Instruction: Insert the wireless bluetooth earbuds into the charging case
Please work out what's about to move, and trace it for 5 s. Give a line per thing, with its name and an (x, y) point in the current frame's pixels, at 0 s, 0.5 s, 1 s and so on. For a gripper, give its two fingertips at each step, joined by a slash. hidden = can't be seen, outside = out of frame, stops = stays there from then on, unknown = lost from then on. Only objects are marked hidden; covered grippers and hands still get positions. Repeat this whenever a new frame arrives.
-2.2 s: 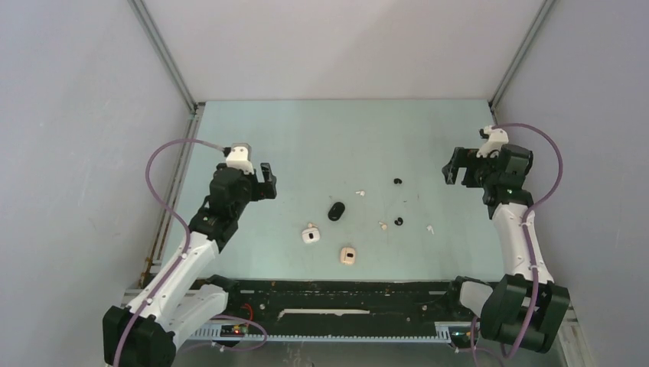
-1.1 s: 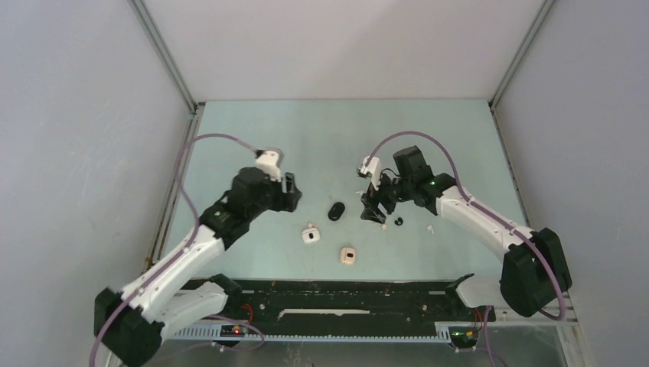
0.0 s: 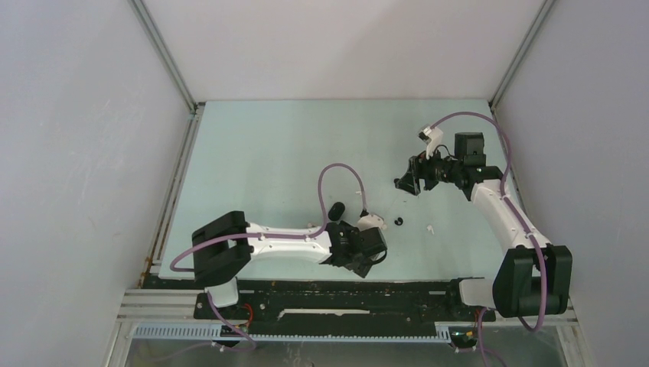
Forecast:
robot's left gripper: (339, 252)/(362, 266) (336, 253)/(354, 262) (342, 249)/(351, 257) (354, 225)/(362, 237) (361, 219)/(368, 231) (360, 214)/(369, 229) (337, 194)/(356, 208) (350, 198)/(356, 206) (365, 202)/(367, 206) (370, 198)/(371, 200) (366, 210)/(366, 211)
robot's right gripper: (396, 184)/(409, 175) (398, 184)/(411, 174) (398, 183)/(411, 176) (378, 205)/(385, 201) (364, 222)/(367, 217) (366, 223)/(367, 221) (376, 208)/(377, 206) (378, 199)/(378, 194) (376, 200)/(376, 195) (376, 201)/(375, 197) (384, 204)/(385, 189)

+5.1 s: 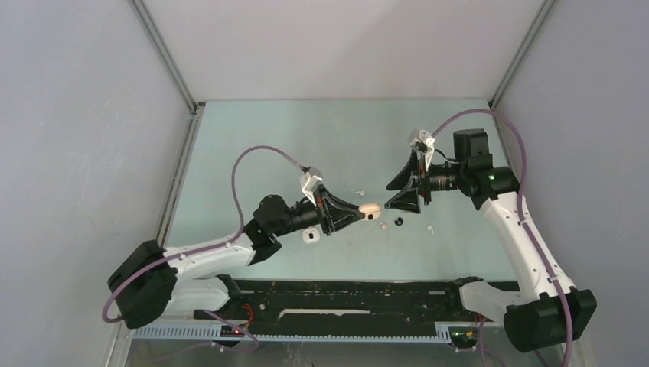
peach charging case: (369, 211) (367, 227) (365, 229) (364, 229) (365, 228) (364, 229) (364, 230) (364, 230) (369, 232) (365, 230) (362, 231)
robot's left gripper: (364, 212)/(364, 214) (360, 227)/(361, 229) (361, 230)/(361, 232) (361, 229)/(361, 231) (361, 223)/(365, 235) (363, 230)/(366, 238) (365, 234)/(366, 238) (366, 235)/(367, 238) (368, 237)/(369, 241) (361, 233)/(362, 237) (361, 233)/(362, 237)
robot's right gripper: (384, 204)/(386, 188) (381, 226)/(380, 210) (373, 232)/(371, 219) (369, 230)/(368, 227) (371, 230)/(371, 226) (371, 231)/(370, 227) (370, 230)/(370, 226) (370, 233)/(369, 225) (372, 213)/(372, 206) (383, 206)/(384, 195) (371, 232)/(371, 215)

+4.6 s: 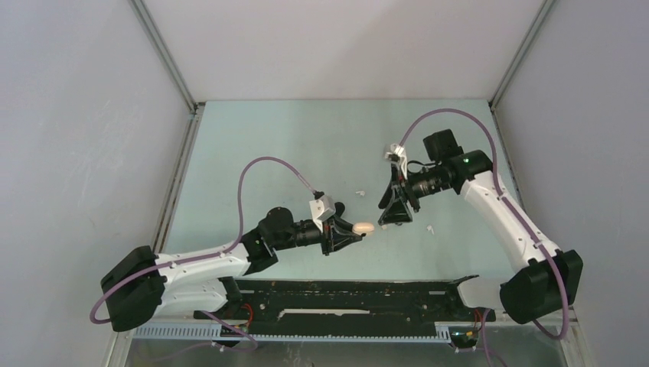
peach charging case: (363, 229) (362, 231) (363, 230) (365, 228) (353, 227) stops
robot's left gripper: (361, 232)/(362, 236) (361, 235)/(362, 239) (362, 238)/(363, 242) (362, 237)/(363, 242) (351, 235)/(352, 239) stops
robot's right gripper: (379, 221)/(379, 207) (370, 234)/(369, 217) (369, 227)/(368, 215) (373, 221)/(371, 209) (392, 203)/(395, 200) (380, 212)/(390, 205) (376, 220)/(387, 210) (383, 226)/(393, 215) (391, 220)/(397, 214) (389, 222)/(393, 218) (392, 219)/(395, 213)

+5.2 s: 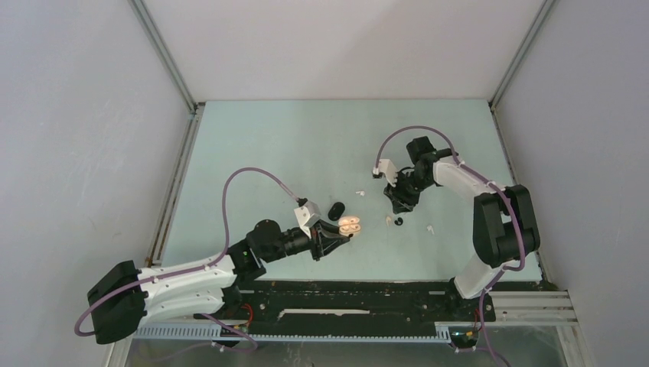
peach charging case: (349, 226) (349, 226) (350, 226) (350, 227) (350, 226) (345, 215) (347, 207) (348, 203) hidden hidden hidden
peach earbud: (388, 219) (388, 219) (388, 219) hidden hidden (376, 198) hidden hidden hidden hidden hidden
robot's left gripper: (348, 234)/(349, 237) (348, 234)/(349, 237) (348, 234)/(350, 238) (349, 234)/(350, 238) (348, 234)/(350, 238) (344, 224)/(347, 226) (347, 213)/(350, 215) (352, 209)/(356, 211) stops
robot's right gripper: (394, 212)/(396, 204) (393, 218)/(392, 208) (390, 221)/(389, 214) (389, 221)/(388, 217) (388, 220)/(388, 217) (380, 200)/(380, 196) (360, 186)/(361, 182) (351, 190)/(352, 185) (345, 195)/(346, 190) stops

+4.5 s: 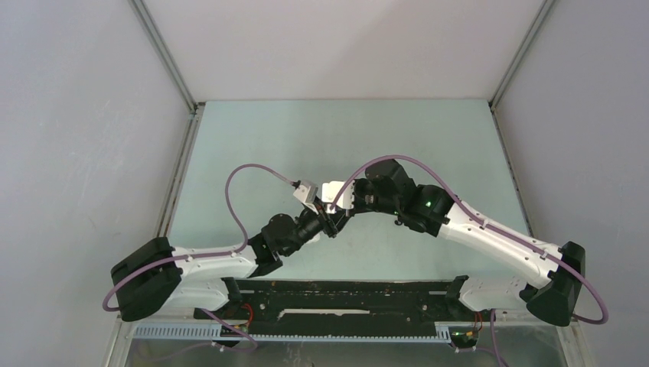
robot's right gripper: (346, 192)/(347, 187) (346, 194)/(346, 190) (348, 196)/(348, 192) (348, 196)/(348, 191) (347, 197)/(347, 193) (347, 194)/(347, 190) (346, 194)/(346, 190) (348, 201)/(348, 197) (347, 198)/(347, 194) (345, 193)/(345, 189) (356, 155)/(356, 151)

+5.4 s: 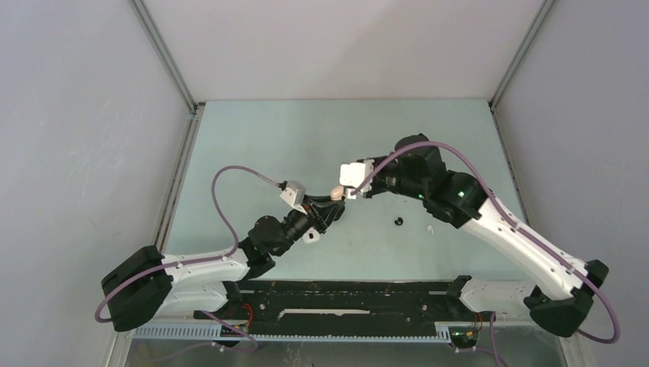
peach charging case: (338, 193) (338, 205) (328, 212) (328, 214) (349, 210) (371, 219) (364, 209) (347, 199) (347, 220) (357, 234) (358, 241)
robot's left gripper: (340, 198)/(343, 200) (336, 213)/(339, 216) (326, 217)/(329, 220) (327, 218)/(329, 221) (348, 216)/(350, 220) (371, 227)/(373, 230) (363, 218)/(366, 221) (331, 198)/(334, 201) (343, 226)/(345, 229) (353, 237)/(355, 242) (356, 245)/(357, 250)
robot's right gripper: (356, 166)/(357, 162) (380, 213)/(380, 210) (379, 228)/(379, 225) (372, 221)/(378, 206) (421, 182)/(432, 170) (491, 217)/(509, 217) (461, 213)/(478, 207) (406, 207)/(417, 191) (378, 234)/(377, 200) (364, 245)/(360, 214) (362, 244)/(357, 219)

